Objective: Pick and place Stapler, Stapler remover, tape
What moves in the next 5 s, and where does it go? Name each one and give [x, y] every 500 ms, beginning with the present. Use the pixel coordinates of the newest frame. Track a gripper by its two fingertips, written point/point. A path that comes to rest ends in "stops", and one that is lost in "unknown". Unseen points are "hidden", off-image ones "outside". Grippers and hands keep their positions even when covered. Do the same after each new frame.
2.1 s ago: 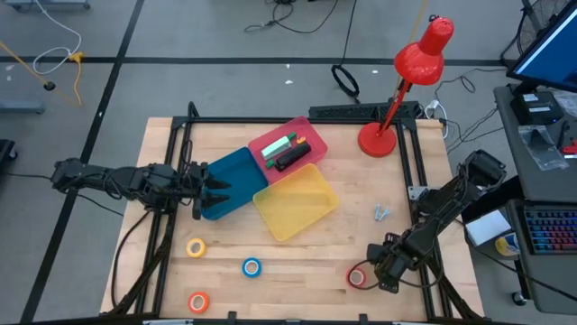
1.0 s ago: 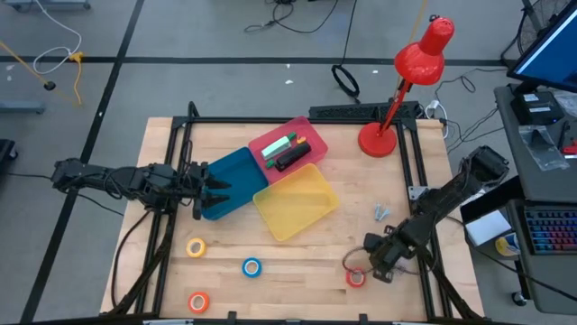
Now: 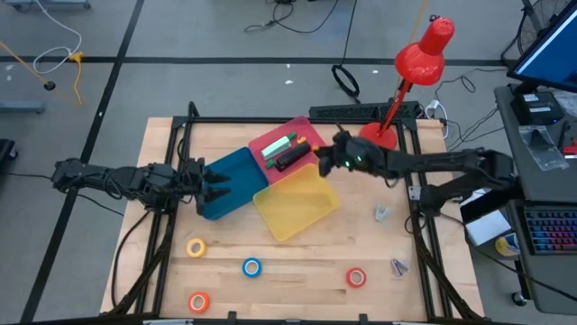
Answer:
robot's right gripper: [314, 151]/[316, 149] [307, 138]/[309, 136] [311, 143]/[313, 141] [312, 145]/[315, 142] [311, 146]/[316, 140] [343, 167]/[348, 161] [373, 192]/[384, 185] [379, 212]/[391, 207] [380, 215]/[393, 211] stops

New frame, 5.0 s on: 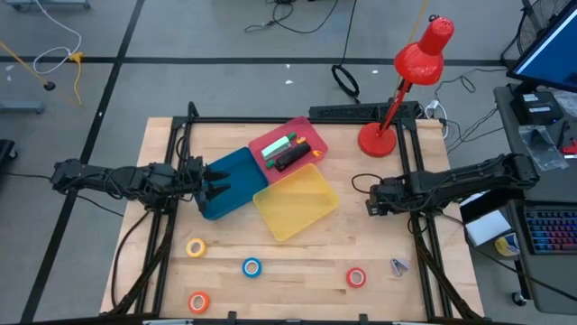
light blue staple remover: hidden hidden hidden [377, 215] [373, 214] [369, 215] [359, 218] [358, 218] [358, 218] [357, 218] [350, 216]
robot's right gripper: [383, 212]/[392, 211] [384, 211]/[389, 211] [382, 209]/[385, 208] [381, 208]/[381, 208] [375, 207]/[375, 207] [372, 206]/[372, 206] [363, 205]/[363, 205] [363, 216]/[366, 215] [363, 219]/[371, 219] [359, 222]/[365, 223] [355, 219]/[356, 219]

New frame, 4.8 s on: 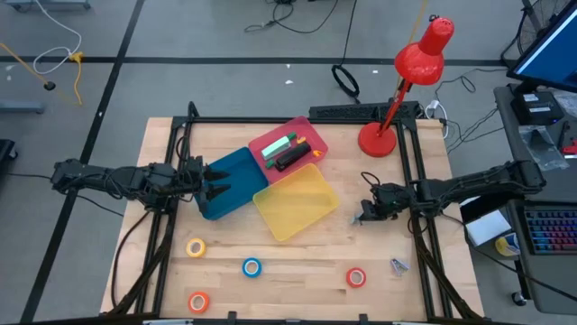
light blue staple remover: [356, 218] [340, 213] [312, 190] [310, 190] stops
robot's right gripper: [360, 220]/[361, 220] [344, 211]/[344, 211] [318, 186]/[318, 186] [303, 186]/[303, 186] [305, 186]/[305, 185] [306, 183]/[308, 178] [373, 220]/[376, 217] [400, 241]/[409, 234] [408, 254]/[417, 245] [402, 262]/[411, 254] [406, 272]/[415, 264]

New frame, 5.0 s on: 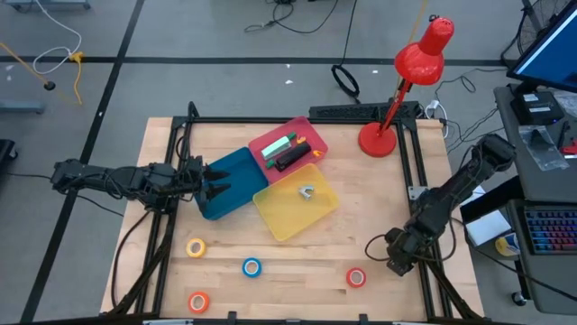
purple staple remover: hidden hidden hidden [372, 255] [337, 228] [307, 210] [294, 208] stops
robot's left gripper: [231, 174]/[232, 185] [231, 174]/[232, 185] [231, 174]/[232, 185] [231, 174]/[232, 185] [231, 174]/[232, 184] [231, 174]/[232, 184] [231, 174]/[232, 184] [231, 174]/[232, 184] [230, 169]/[230, 177] [234, 170]/[237, 178] [230, 195]/[237, 202]
robot's right gripper: [406, 272]/[415, 264] [404, 268]/[410, 263] [408, 268]/[408, 268] [388, 264]/[388, 264] [344, 230]/[344, 230] [305, 205]/[305, 205] [301, 205]/[301, 205] [298, 204]/[299, 201] [324, 183]/[324, 183] [357, 184]/[357, 184] [369, 182]/[369, 182]

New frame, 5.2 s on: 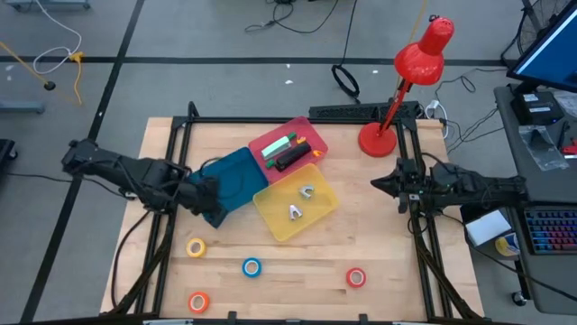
yellow tape roll: [196, 247] [196, 247] hidden hidden hidden [229, 255] [238, 217] [231, 174] [211, 182] [209, 186] [208, 188]
robot's left gripper: [217, 210]/[225, 216] [204, 222]/[214, 229] [176, 235]/[188, 240] [181, 248]/[193, 251] [184, 249]/[193, 252] [195, 257]/[197, 258] [242, 216]/[243, 216] [222, 168]/[224, 169] [203, 181]/[205, 181] [202, 184]/[203, 185] [200, 187]/[204, 190]

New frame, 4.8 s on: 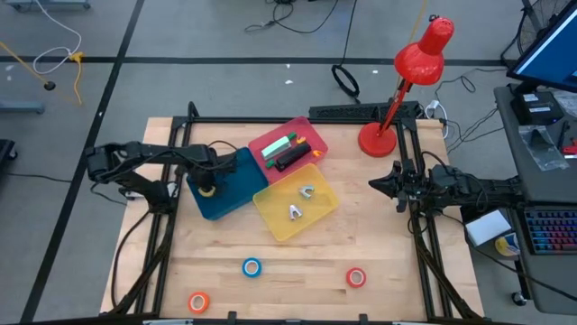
robot's left gripper: [197, 187]/[200, 188] [197, 186]/[204, 190] [211, 169]/[220, 172] [252, 170]/[257, 177] [254, 175]/[259, 182] [254, 175]/[259, 183] [254, 176]/[259, 185] stops
robot's right gripper: [369, 183]/[369, 183] [369, 183]/[369, 183] [373, 185]/[373, 185] [361, 208]/[361, 208] [371, 252]/[371, 251] [368, 265]/[369, 256] [362, 267]/[368, 256] [359, 268]/[365, 260] [359, 276]/[364, 268] [357, 274]/[362, 267] [361, 266]/[362, 264]

